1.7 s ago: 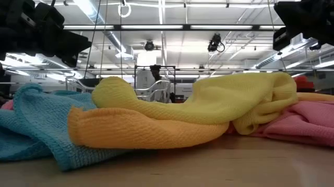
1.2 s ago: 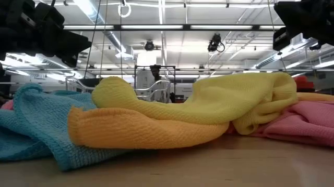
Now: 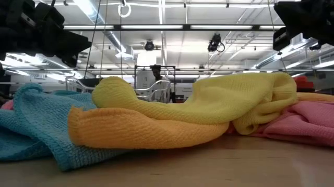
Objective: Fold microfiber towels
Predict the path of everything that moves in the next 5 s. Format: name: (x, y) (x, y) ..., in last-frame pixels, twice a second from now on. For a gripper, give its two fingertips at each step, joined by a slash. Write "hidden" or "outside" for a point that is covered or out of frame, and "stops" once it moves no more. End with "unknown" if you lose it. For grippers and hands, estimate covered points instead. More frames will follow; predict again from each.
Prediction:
robot's left gripper: (92, 46)/(88, 42) (93, 42)/(90, 37) (96, 46)/(94, 42) (96, 45)/(94, 41) (95, 22)/(93, 17) outside outside outside outside outside outside
robot's right gripper: (276, 6)/(273, 9) (276, 6)/(273, 9) (259, 20)/(258, 22) (250, 38)/(249, 40) (243, 75)/(244, 76) (234, 74)/(235, 76) (215, 64)/(215, 66) (206, 60)/(203, 66) (202, 71)/(199, 74) (214, 80)/(209, 87) (222, 76)/(216, 81)

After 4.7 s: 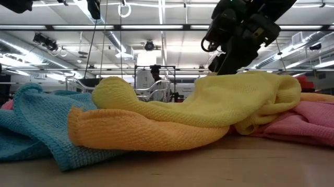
yellow microfiber towel: (213, 101) (213, 93) (213, 85) (214, 79) (218, 76) (222, 73) stops
robot's left gripper: outside outside outside outside (147, 43)/(143, 30) (154, 77)/(152, 58) (149, 79)/(146, 59) (145, 87)/(144, 70) (126, 104)/(125, 89) (122, 103)/(119, 88) (108, 101)/(101, 85)
robot's right gripper: (220, 76)/(213, 83) (221, 77)/(219, 79) (220, 49)/(219, 49) (225, 19)/(225, 20) (242, 5)/(241, 6) outside outside stops

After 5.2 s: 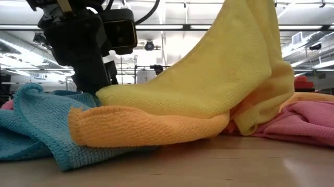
yellow microfiber towel: (223, 72) (223, 71) (220, 66) (215, 54) (209, 42) (209, 21) (209, 9) hidden hidden (146, 78) (123, 91)
robot's left gripper: (110, 101)/(104, 87) (111, 99)/(107, 91) (103, 82)/(102, 81) outside outside outside outside outside outside outside outside
robot's right gripper: outside outside outside outside outside outside outside outside outside (214, 7)/(213, 8) (201, 33)/(198, 34)

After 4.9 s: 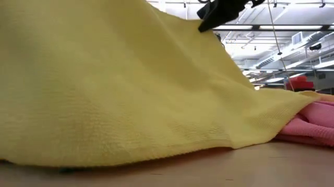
yellow microfiber towel: (125, 89) (118, 98) (116, 102) (127, 81) (146, 44) (131, 43) (123, 42) (124, 42) (133, 41) (130, 44) (121, 49)
orange microfiber towel: hidden hidden hidden hidden (154, 125) (173, 123) (185, 123) (186, 123) (187, 125) stops
pink microfiber towel: (296, 123) (296, 123) (296, 123) (295, 124) (293, 125) (281, 119) (273, 116) stops
orange microfiber towel: (300, 105) (300, 105) (300, 105) (297, 106) (292, 108) (262, 110) (244, 110) stops
robot's right gripper: (200, 30)/(198, 31) (209, 32)/(203, 35) (250, 45)/(240, 51) (315, 81)/(298, 87) (317, 113)/(299, 115) (246, 119)/(243, 118) (229, 114)/(230, 113) (227, 84)/(225, 86) (235, 55)/(227, 57) (215, 84)/(207, 82) (181, 105)/(176, 98)

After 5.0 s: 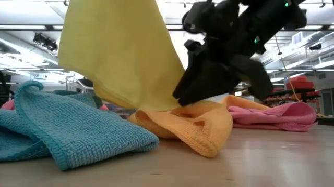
yellow microfiber towel: (121, 49) (133, 57) (145, 65) (159, 71) (172, 78) (177, 84) (179, 77) (175, 67) (175, 66) (176, 67) (177, 70)
orange microfiber towel: (188, 125) (190, 125) (193, 125) (196, 125) (199, 126) (200, 126) (200, 125) (197, 123) stops
robot's left gripper: outside outside outside outside (121, 24)/(120, 25) (119, 46)/(119, 47) (126, 23)/(124, 23) (156, 3)/outside (170, 20)/(178, 10) (189, 19)/(196, 13) (170, 46)/(175, 45)
robot's right gripper: (181, 105)/(176, 98) (184, 116)/(181, 111) (185, 78)/(184, 77) (223, 28)/(220, 29) (240, 33)/(237, 34) (242, 47)/(242, 47) (231, 25)/(231, 25) outside outside outside outside

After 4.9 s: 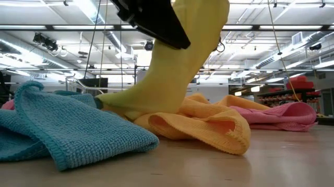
yellow microfiber towel: (176, 68) (177, 79) (178, 90) (177, 98) (177, 101) (177, 102) (177, 102) (178, 103) (180, 104) (175, 94) (154, 73)
orange microfiber towel: (197, 123) (198, 125) (198, 127) (208, 128) (215, 128) stops
blue microfiber towel: (65, 130) (65, 130) (65, 130) (65, 130) (65, 130) (65, 130) (65, 130) (67, 130) (70, 127) (69, 119) (62, 126)
robot's left gripper: (180, 45)/(186, 44) (145, 62)/(149, 64) (133, 68)/(134, 73) (146, 62)/(146, 66) (161, 74)/(155, 84) (161, 78)/(145, 98) (151, 83)/(136, 98) (165, 82)/(151, 98) (175, 96)/(162, 110) (154, 53)/(153, 54) (105, 31)/(102, 30)
robot's right gripper: outside outside (226, 57)/(226, 57) (230, 94)/(230, 94) (234, 100)/(234, 100) (232, 99)/(232, 99) (231, 99)/(231, 99) (230, 99)/(230, 99) (228, 98)/(228, 98) (240, 94)/(240, 95) (275, 69)/(274, 70)

